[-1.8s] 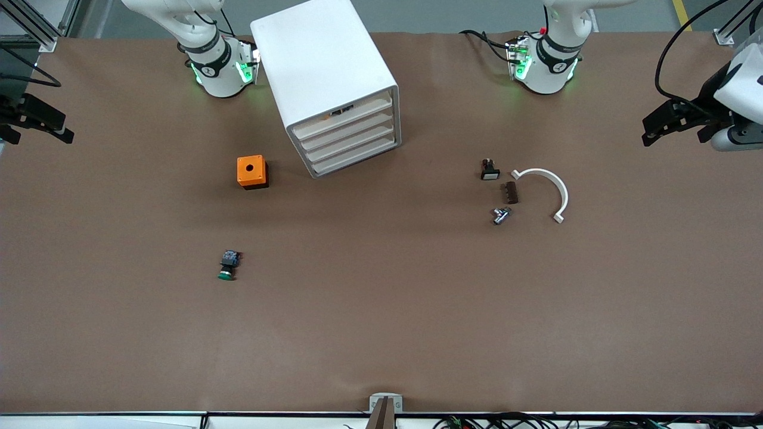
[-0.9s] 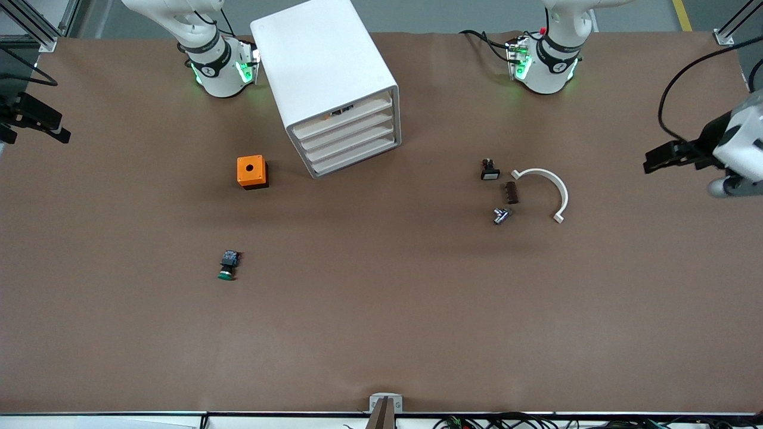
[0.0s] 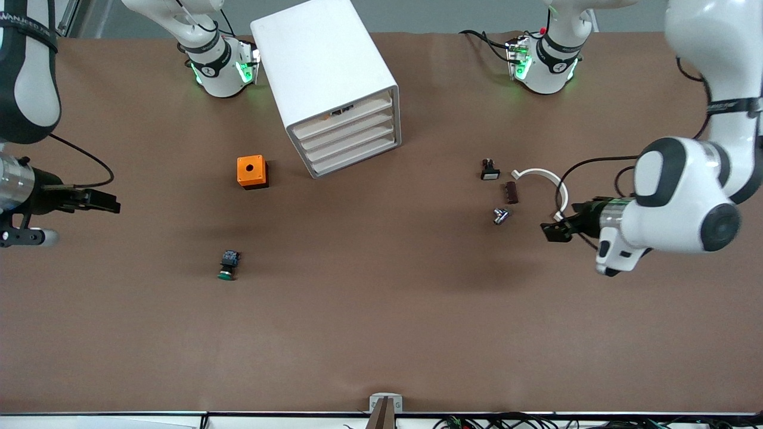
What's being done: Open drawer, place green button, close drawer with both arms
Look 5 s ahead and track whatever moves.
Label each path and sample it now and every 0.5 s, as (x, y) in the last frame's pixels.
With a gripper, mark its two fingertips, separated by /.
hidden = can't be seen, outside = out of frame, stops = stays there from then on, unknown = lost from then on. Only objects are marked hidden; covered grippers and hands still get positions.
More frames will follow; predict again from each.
green push button: (228, 265) (228, 265) (228, 265) (228, 265) (228, 265) (228, 265) (228, 265) (229, 265) (244, 253) (285, 223) (339, 189)
white drawer: (346, 135) (346, 135) (346, 135) (346, 135) (346, 135) (346, 135) (346, 135) (348, 139) (355, 155) (360, 166) (360, 166)
robot's left gripper: (546, 227)/(575, 208) (483, 239)/(503, 211) (435, 221)/(439, 189) (384, 185)/(382, 166) (370, 170)/(367, 156) (360, 157)/(356, 145) (353, 147)/(350, 136) (350, 148)/(349, 144) (367, 186)/(366, 183) (371, 206)/(368, 189) (412, 223)/(412, 193)
robot's right gripper: (75, 208)/(117, 208) (137, 238)/(172, 242) (181, 248)/(212, 255) (209, 248)/(237, 257) (208, 249)/(236, 259) (213, 250)/(240, 260) (218, 251)/(239, 259) (227, 254)/(239, 258) (227, 245)/(239, 251) (288, 202)/(299, 212) (345, 173)/(353, 184)

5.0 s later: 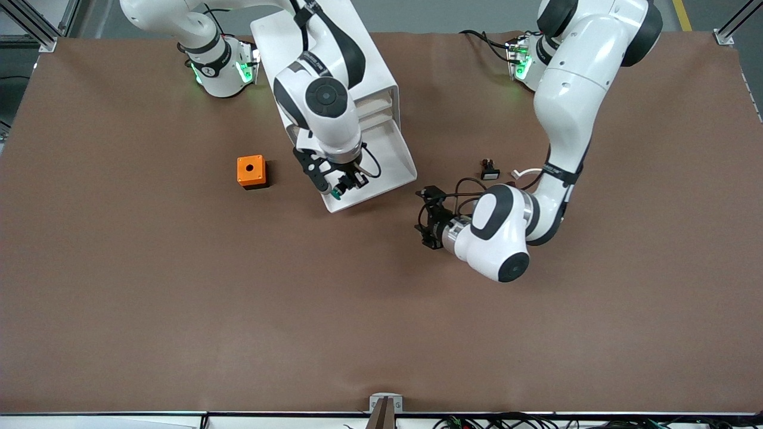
green push button: (343, 186) (353, 178) (362, 179) (362, 179) (362, 179) (362, 179) (362, 179) (361, 178) hidden hidden hidden
white drawer: (360, 166) (360, 166) (360, 166) (360, 166) (360, 166) (360, 166) (360, 166) (359, 164) (351, 148) (346, 135) (346, 135)
robot's left gripper: (416, 224)/(416, 193) (465, 234)/(479, 200) (504, 226)/(534, 200) (544, 212)/(583, 194) (537, 208)/(577, 198) (461, 218)/(497, 213) (405, 222)/(437, 213) (385, 210)/(415, 202) (355, 178)/(384, 168) (344, 158)/(371, 146) (370, 195)/(398, 180)
robot's right gripper: (348, 171)/(356, 183) (360, 163)/(366, 175) (368, 159)/(373, 174) (358, 152)/(372, 181) (291, 167)/(317, 194) (185, 187)/(222, 204) (75, 187)/(119, 192) (53, 188)/(98, 187) (57, 193)/(101, 192) (55, 198)/(99, 197) (29, 194)/(76, 193)

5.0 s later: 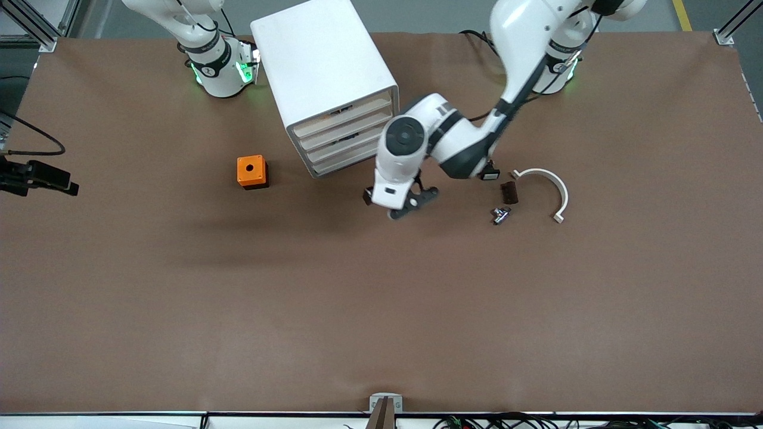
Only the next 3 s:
robot's left gripper: (376, 201)/(404, 185) (478, 233)/(512, 217) (579, 217)/(618, 202) (636, 171)/(681, 161) (650, 151)/(702, 144) (655, 151)/(707, 144) (644, 156)/(695, 150)
robot's right gripper: (29, 191)/(75, 190) (10, 163)/(58, 164) (14, 150)/(62, 149) (16, 144)/(66, 143) (14, 140)/(62, 140) stops

